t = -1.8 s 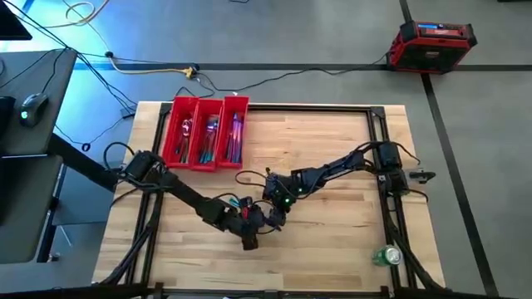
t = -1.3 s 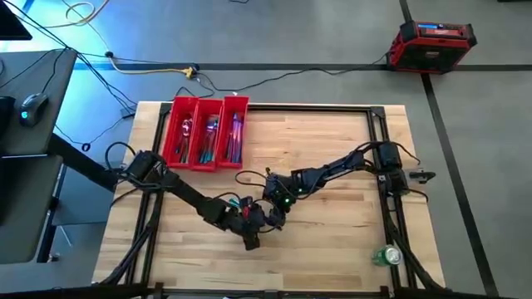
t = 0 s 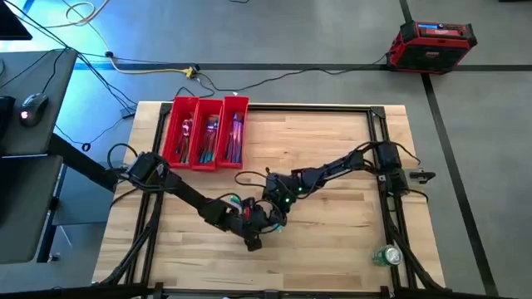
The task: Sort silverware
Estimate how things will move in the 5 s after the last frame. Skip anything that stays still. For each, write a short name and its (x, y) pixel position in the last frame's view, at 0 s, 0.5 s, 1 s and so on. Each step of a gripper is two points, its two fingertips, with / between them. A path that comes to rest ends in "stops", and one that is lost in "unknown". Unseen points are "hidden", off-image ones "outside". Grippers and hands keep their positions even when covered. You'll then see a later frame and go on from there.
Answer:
iridescent table knife: (256, 214) (255, 214) (254, 215) (254, 218) (254, 217) hidden hidden hidden (244, 228) stops

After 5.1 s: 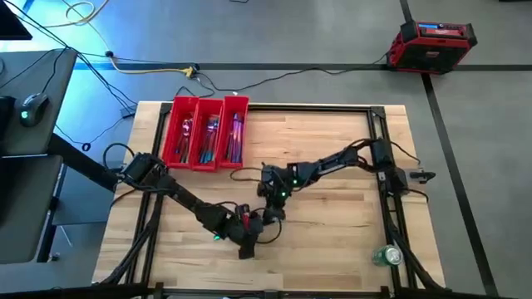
iridescent table knife: (241, 227) (242, 225) (243, 224) (243, 223) (243, 223) (240, 224) (236, 226) (232, 228) (228, 229) (228, 215) (232, 144)
left gripper: (262, 219)/(263, 226) (262, 221)/(262, 226) (262, 222)/(262, 226) (262, 222)/(262, 226) (262, 222)/(262, 226) (256, 223)/(256, 226) (245, 224)/(245, 227) (235, 225)/(234, 228) (232, 226)/(231, 229) (225, 214)/(227, 217) (230, 150)/(232, 152)
right gripper: (265, 219)/(264, 216) (267, 222)/(266, 216) (266, 223)/(266, 216) (260, 224)/(260, 215) (254, 224)/(254, 214) (252, 225)/(252, 213) (252, 225)/(251, 213) (252, 226)/(251, 213) (253, 226)/(252, 213) (272, 202)/(274, 189) (278, 216)/(282, 204)

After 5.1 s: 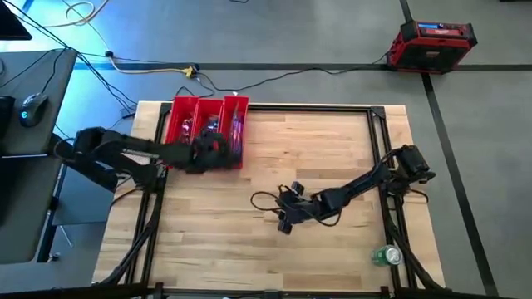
left gripper: (231, 137)/(234, 139) (235, 133)/(238, 134) (232, 133)/(240, 135) (209, 133)/(208, 145) (190, 140)/(188, 150) (205, 148)/(203, 158) (211, 150)/(209, 160) (211, 150)/(209, 160) (212, 154)/(209, 162) stops
right gripper: (279, 219)/(283, 207) (280, 220)/(284, 208) (282, 221)/(286, 208) (299, 204)/(303, 192) (327, 182)/(331, 173) (324, 172)/(326, 163) (323, 164)/(326, 156) (324, 168)/(327, 161) (335, 165)/(335, 157) (336, 159)/(337, 151) (336, 158)/(338, 149)

